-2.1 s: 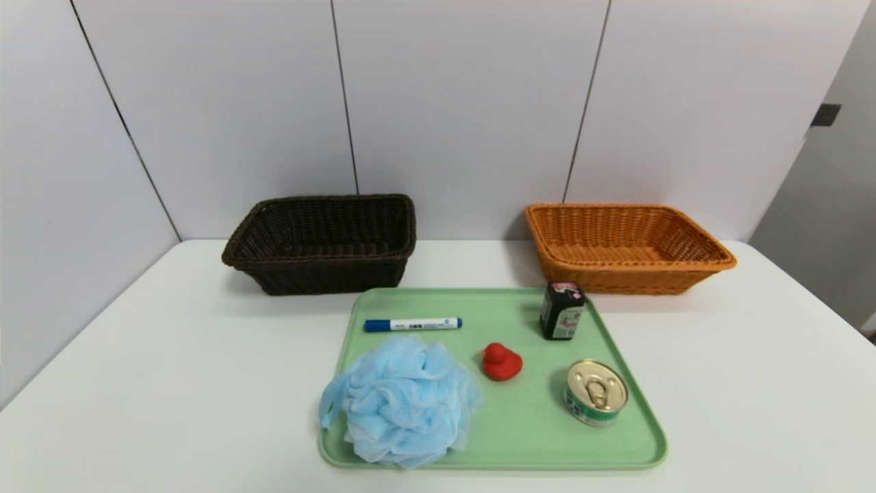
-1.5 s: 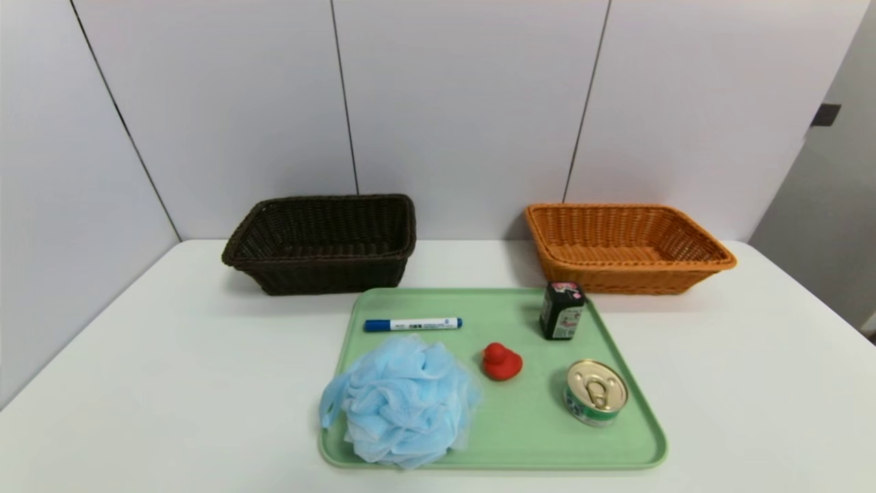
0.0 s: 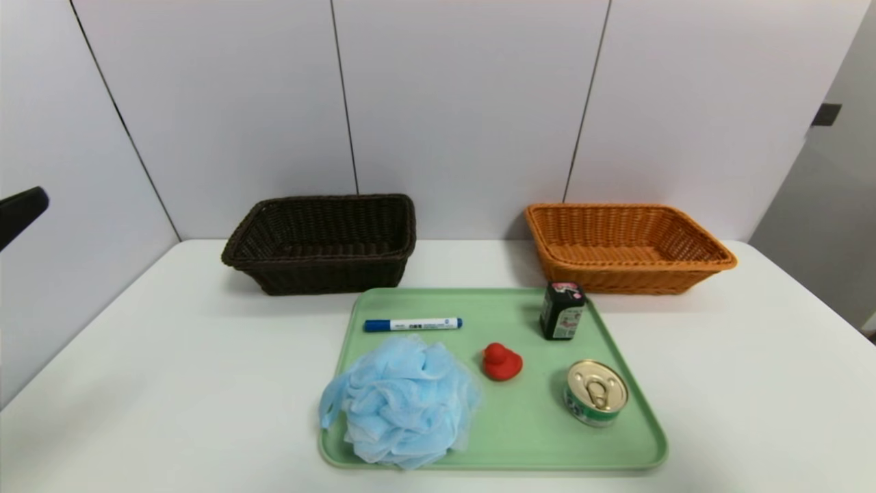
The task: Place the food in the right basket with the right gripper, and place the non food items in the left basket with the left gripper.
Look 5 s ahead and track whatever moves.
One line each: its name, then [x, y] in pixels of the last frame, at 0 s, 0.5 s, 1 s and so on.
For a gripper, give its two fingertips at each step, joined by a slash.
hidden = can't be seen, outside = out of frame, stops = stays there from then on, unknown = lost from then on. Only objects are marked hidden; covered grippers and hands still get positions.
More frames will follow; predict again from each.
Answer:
robot's left gripper: outside/[20, 202] [65, 166]/[158, 172] [125, 183]/[206, 189] [130, 182]/[210, 187] [138, 180]/[216, 184] [146, 185]/[223, 190] [148, 187]/[224, 192] [150, 199]/[226, 204] [152, 205]/[227, 210] [154, 210]/[228, 215] [152, 213]/[227, 218]
robot's right gripper: outside [793, 167]/[868, 148] [657, 199]/[719, 180] [620, 234]/[672, 207] [661, 329]/[685, 279] [651, 369]/[668, 308] [611, 379]/[632, 323] [596, 407]/[617, 347] [597, 431]/[618, 368] [587, 438]/[607, 376] [589, 442]/[610, 380]

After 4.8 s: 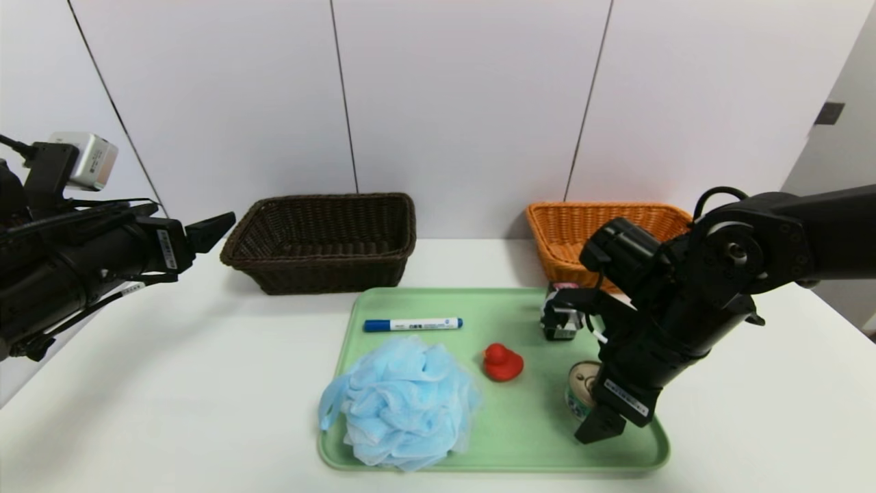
green tin can: [597, 393] [597, 393] [597, 393] [589, 389] [572, 380] [555, 371] [547, 367] stops
robot's left gripper: [154, 212]/[229, 217] [151, 214]/[227, 219] [149, 213]/[225, 218] [148, 214]/[224, 219] [149, 217]/[225, 222] [149, 216]/[225, 222] [144, 219]/[221, 224] [141, 220]/[218, 225] [138, 220]/[216, 225] stops
robot's right gripper: [588, 442]/[609, 379] [584, 438]/[607, 377] [586, 443]/[609, 381] [592, 444]/[610, 391] [599, 421]/[602, 411] [599, 416]/[600, 415] [598, 412]/[598, 411] [596, 407]/[597, 405] [594, 424]/[605, 388] [555, 404]/[576, 355] [544, 406]/[568, 353]

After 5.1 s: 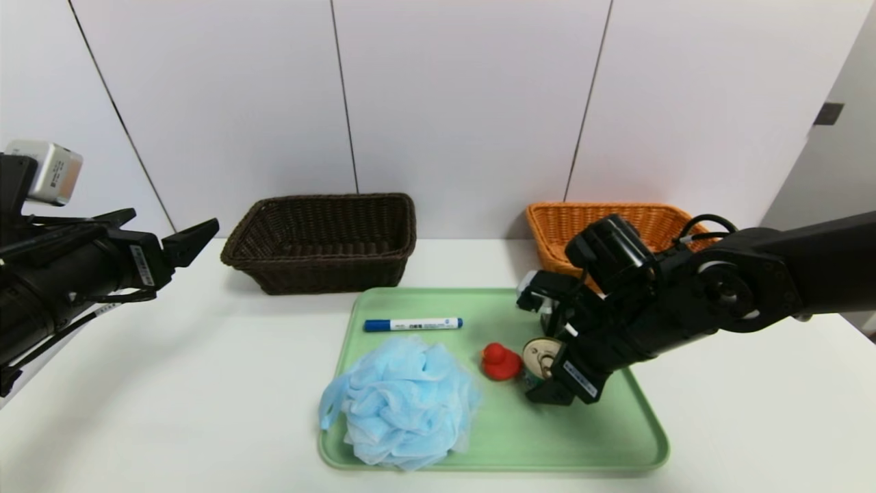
green tin can: [547, 367] [547, 367] [545, 366] [530, 355] [517, 345] [517, 345] [517, 345] [517, 345] [517, 345] [519, 344] [524, 339]
red rubber duck: [500, 362] [500, 362] [498, 361] [486, 358] [475, 356] stops
robot's left gripper: [131, 219]/[211, 225] [130, 218]/[210, 225] [129, 223]/[210, 229] [130, 226]/[211, 233] [127, 228]/[208, 235] [121, 237]/[203, 244] [114, 238]/[199, 246] [109, 246]/[195, 255] [104, 265]/[191, 274] stops
robot's right gripper: [540, 402]/[565, 349] [535, 401]/[561, 347] [540, 402]/[563, 354] [553, 379]/[555, 377] [557, 383]/[558, 382] [560, 379]/[561, 377] [534, 385]/[555, 354] [577, 468]/[605, 414] [538, 409]/[578, 364] [512, 372]/[558, 337] [507, 364]/[553, 334]

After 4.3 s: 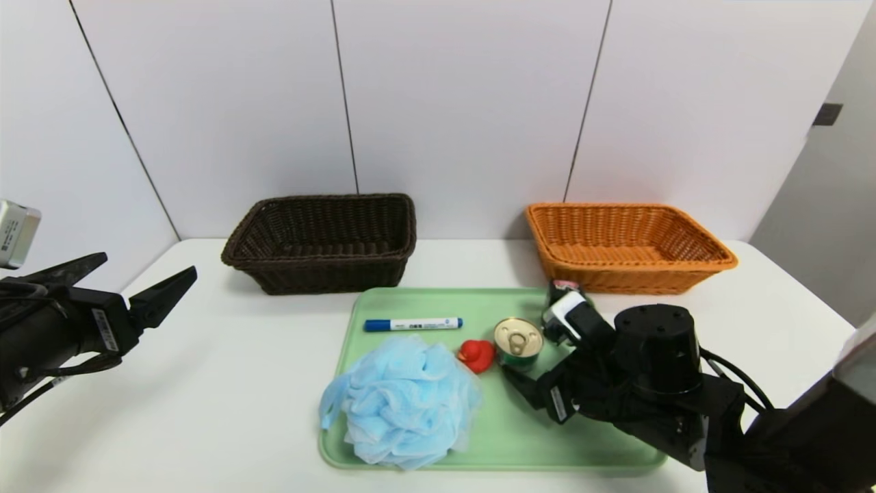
green tin can: [517, 345] [522, 340] [527, 336] [529, 331] [527, 324] [524, 317] [594, 255] [654, 203] [659, 199] [661, 209] [667, 216]
robot's left gripper: [100, 264]/[188, 274] [101, 264]/[188, 274] [100, 264]/[188, 274] [100, 264]/[187, 274] [100, 266]/[188, 276] [102, 270]/[190, 283] [99, 271]/[188, 284] [93, 275]/[183, 289] [88, 281]/[179, 295] [85, 291]/[177, 305] [82, 300]/[174, 315]
robot's right gripper: [514, 375]/[559, 338] [509, 367]/[555, 335] [505, 366]/[551, 337] [514, 365]/[542, 347] [498, 369]/[527, 346] [500, 333]/[533, 308] [563, 271]/[600, 249] [632, 208]/[673, 192] [640, 197]/[679, 187] [646, 220]/[681, 214] [653, 226]/[687, 222]

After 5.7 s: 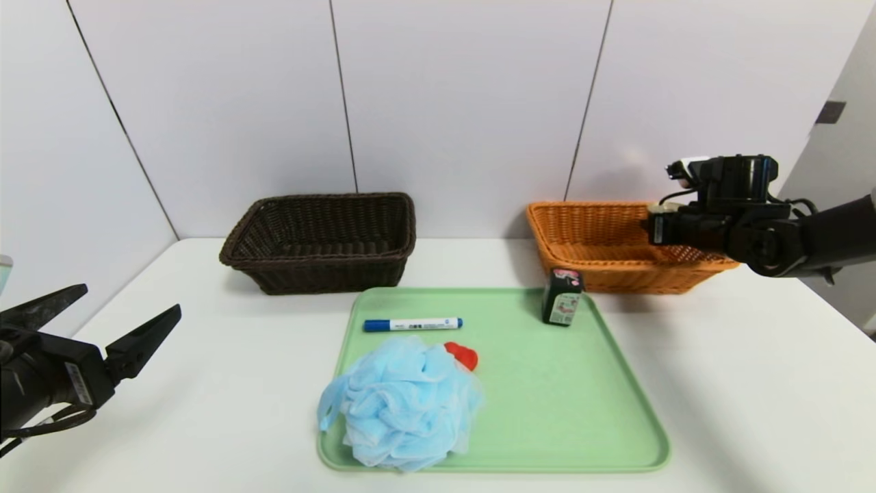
green tin can: [668, 218] [656, 246] stops
robot's left gripper: [79, 297]/[171, 313] [77, 296]/[170, 311] [74, 297]/[168, 312] [74, 299]/[168, 315] [74, 301]/[168, 318] [70, 308]/[165, 324] [69, 318]/[163, 334] stops
robot's right gripper: [650, 224]/[687, 221] [643, 224]/[693, 219] [635, 192]/[694, 185] [612, 214]/[679, 198] [648, 331]/[719, 303] [615, 352]/[681, 324] [583, 338]/[646, 315] [555, 325]/[614, 307] [539, 307]/[595, 293] stops

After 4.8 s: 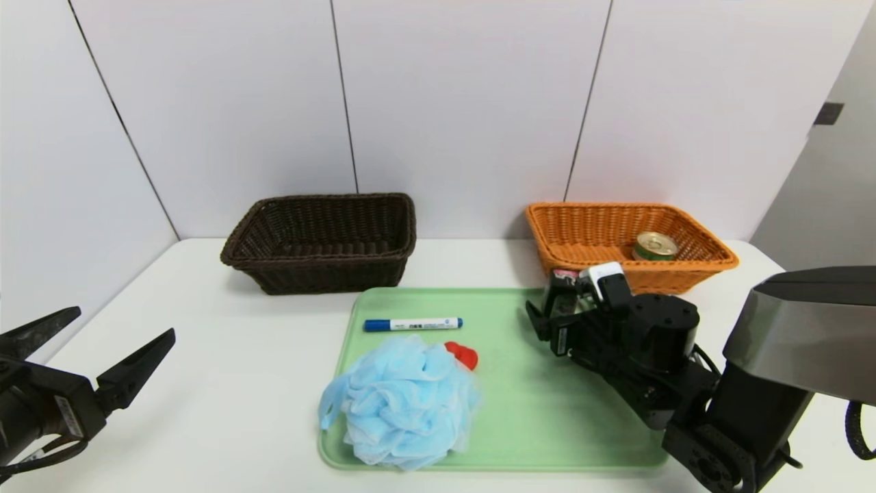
small black carton: [561, 297] [561, 297] [562, 297] [566, 295] [585, 267] [609, 210] [616, 191] [608, 206] [600, 219] [598, 223] [591, 236]
robot's right gripper: [535, 306]/[591, 293] [535, 307]/[591, 294] [547, 301]/[581, 293] [551, 300]/[575, 294] [564, 274]/[591, 265] [588, 204]/[617, 197] [606, 193]/[632, 187] [594, 222]/[617, 217] [589, 225]/[612, 220] [589, 227]/[612, 223] [579, 226]/[622, 218]

